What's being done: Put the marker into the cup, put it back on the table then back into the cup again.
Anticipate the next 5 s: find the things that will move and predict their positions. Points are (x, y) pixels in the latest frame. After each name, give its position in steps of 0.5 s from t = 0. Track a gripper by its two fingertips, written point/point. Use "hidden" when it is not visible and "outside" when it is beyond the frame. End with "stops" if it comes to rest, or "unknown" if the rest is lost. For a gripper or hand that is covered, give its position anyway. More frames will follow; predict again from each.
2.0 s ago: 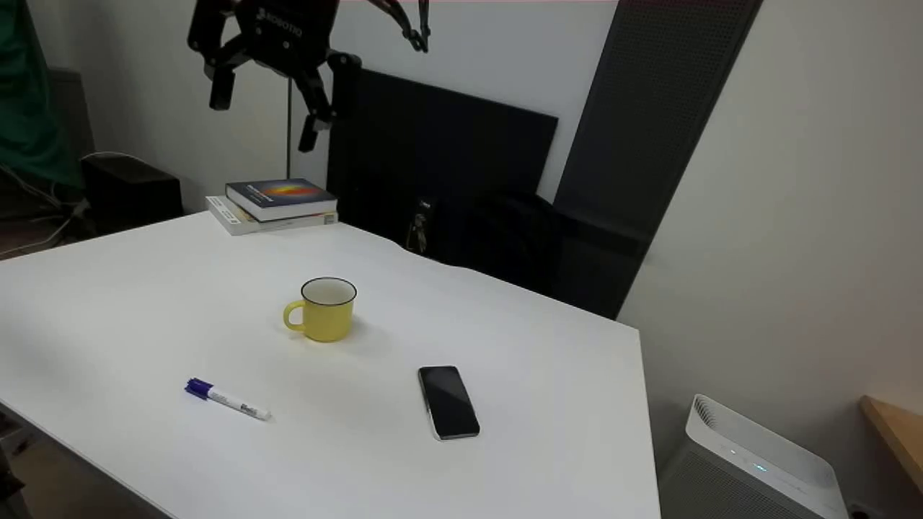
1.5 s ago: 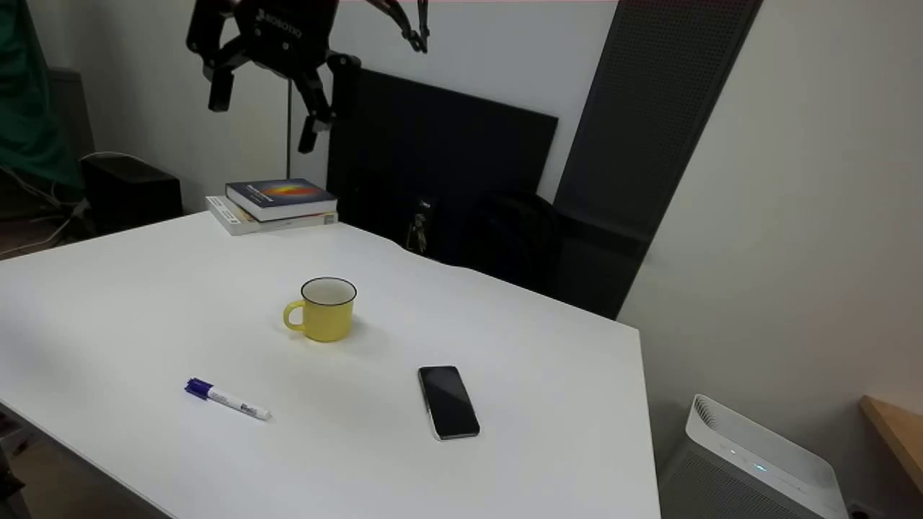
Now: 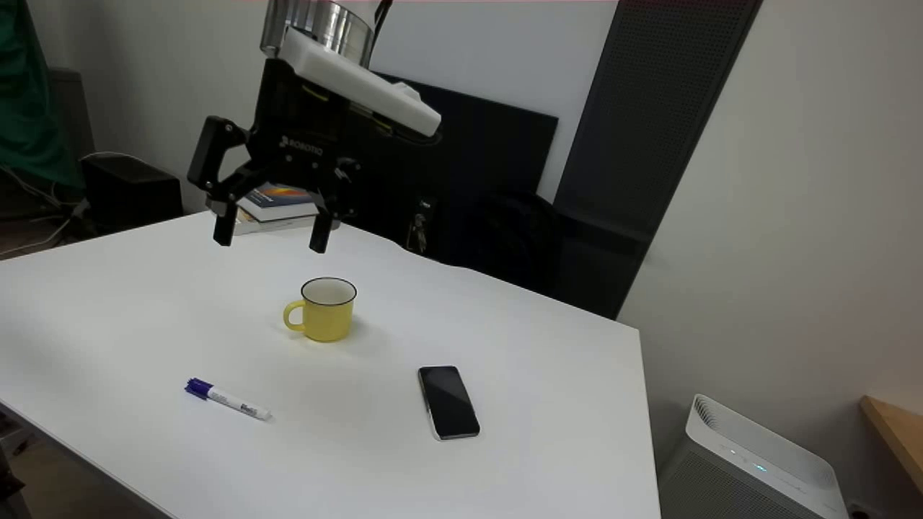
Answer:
black two-finger gripper: (222, 244)/(317, 252) (226, 253)/(317, 257) (247, 286)/(326, 277) (288, 330)/(345, 301) (297, 350)/(341, 315) (268, 374)/(309, 339) (254, 387)/(296, 354) (252, 389)/(294, 356) (252, 393)/(294, 359) (248, 403)/(291, 366) (242, 414)/(287, 374)

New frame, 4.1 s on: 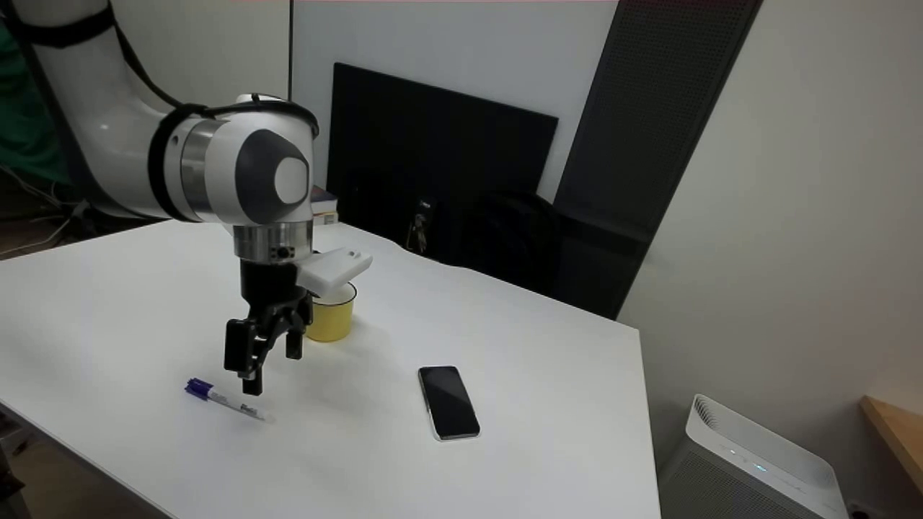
white marker with blue cap: (228, 399) (228, 399) (228, 399) (228, 399) (231, 398) (238, 396) (245, 393) (265, 370) (292, 342) (321, 316) (345, 283)
black two-finger gripper: (252, 394)/(294, 359) (247, 404)/(290, 367) (242, 415)/(286, 375) (238, 422)/(283, 381) (241, 426)/(282, 389) (255, 420)/(283, 395) (269, 414)/(284, 401) (292, 389)/(303, 380) (322, 356)/(333, 348) (354, 322)/(364, 313) (377, 281)/(386, 274)

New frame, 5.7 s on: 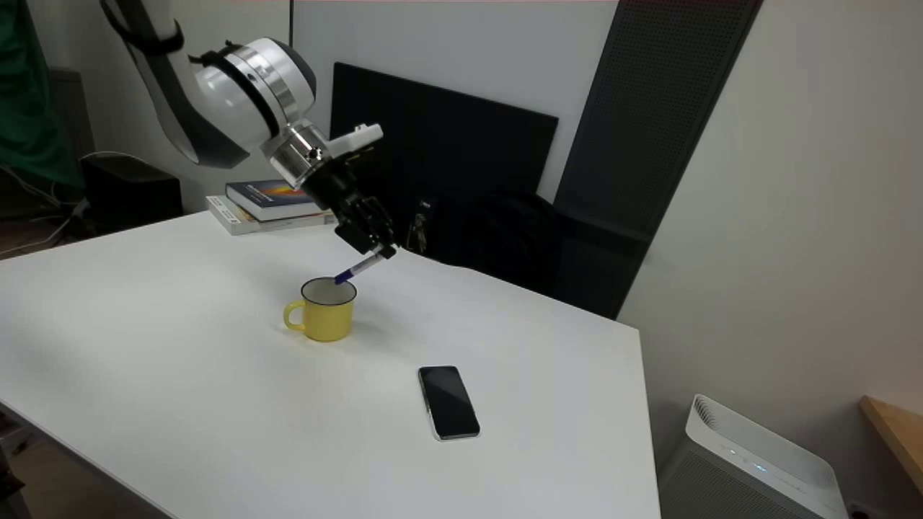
white marker with blue cap: (361, 267) (353, 285) (343, 296) stops
black two-finger gripper: (388, 255)/(394, 251) (377, 272)/(384, 265) (368, 287)/(375, 277) (364, 292)/(375, 274) (348, 286)/(365, 264) (345, 284)/(365, 260) (345, 285)/(367, 260) (345, 292)/(368, 269) (351, 300)/(372, 280) (362, 302)/(374, 291) (362, 303)/(373, 293)

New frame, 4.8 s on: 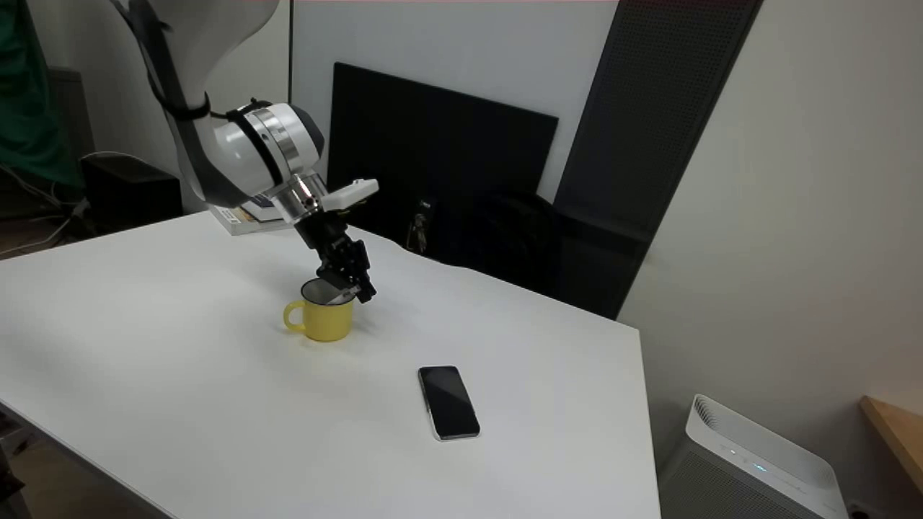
white marker with blue cap: (339, 300) (339, 300) (339, 300) (339, 300) (338, 299) (340, 292) (359, 267) (376, 258) (383, 314) (389, 370) (400, 426)
black two-finger gripper: (365, 300)/(372, 294) (357, 307)/(373, 291) (345, 310)/(366, 285) (353, 308)/(367, 294) (359, 304)/(366, 297) (363, 292)/(369, 286) (377, 258)/(384, 251) (390, 242)/(398, 235) (402, 298)/(410, 291) (414, 355)/(422, 347) (417, 410)/(430, 398)

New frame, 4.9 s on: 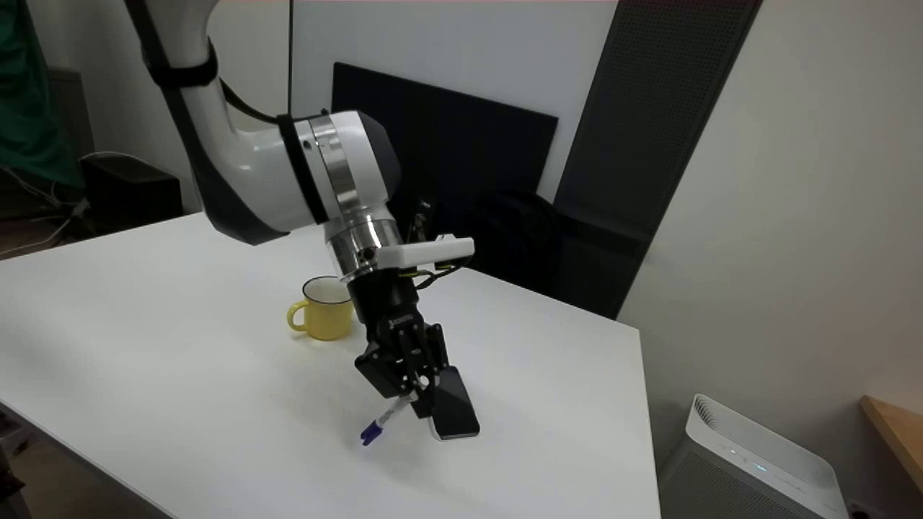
white marker with blue cap: (394, 411) (417, 467) (440, 518) stops
black two-finger gripper: (423, 396)/(431, 388) (401, 444)/(426, 424) (380, 442)/(430, 411) (367, 429)/(419, 398) (355, 402)/(416, 377) (343, 375)/(413, 356) (361, 350)/(436, 340) (390, 350)/(471, 344) (403, 368)/(482, 357) (415, 387)/(492, 370) (427, 415)/(499, 389)

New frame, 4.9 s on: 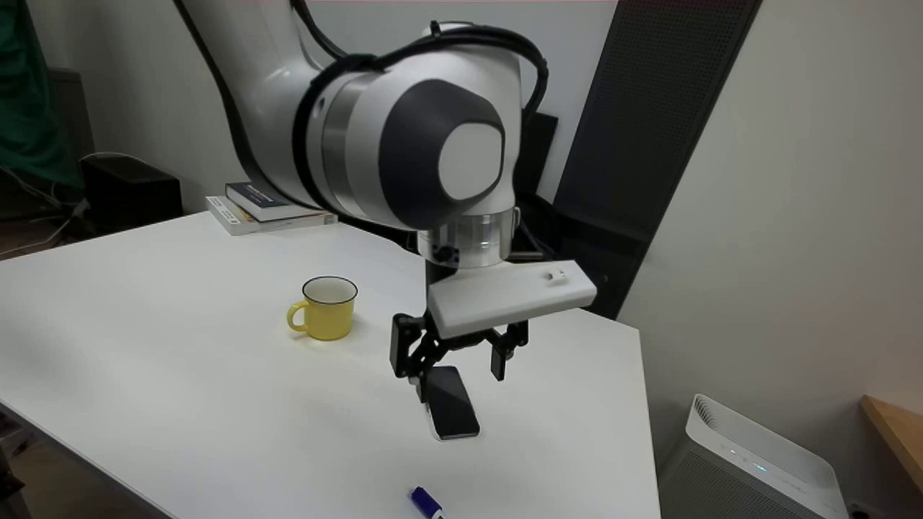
white marker with blue cap: (441, 518) (441, 518) (441, 518) (441, 518) (441, 518) (441, 518) (441, 518) (458, 514) (473, 509) stops
black two-finger gripper: (424, 401)/(499, 379) (435, 452)/(498, 417) (430, 480)/(490, 441) (422, 504)/(479, 464) (406, 518)/(462, 480) (405, 518)/(459, 483) (411, 518)/(452, 487) (440, 509)/(459, 493) (473, 495)/(482, 488) (470, 482)/(495, 470) (448, 474)/(492, 456)

